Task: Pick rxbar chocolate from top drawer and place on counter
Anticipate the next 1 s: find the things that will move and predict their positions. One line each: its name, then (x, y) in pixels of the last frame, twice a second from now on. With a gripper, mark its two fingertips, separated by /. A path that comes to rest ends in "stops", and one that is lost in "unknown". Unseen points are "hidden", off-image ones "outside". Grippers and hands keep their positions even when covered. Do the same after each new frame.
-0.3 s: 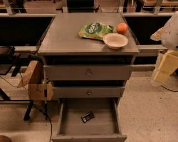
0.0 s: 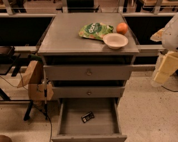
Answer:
robot gripper with yellow padded fingers: (151, 39)/(154, 85) (138, 56)/(140, 100) (121, 76)/(117, 115)

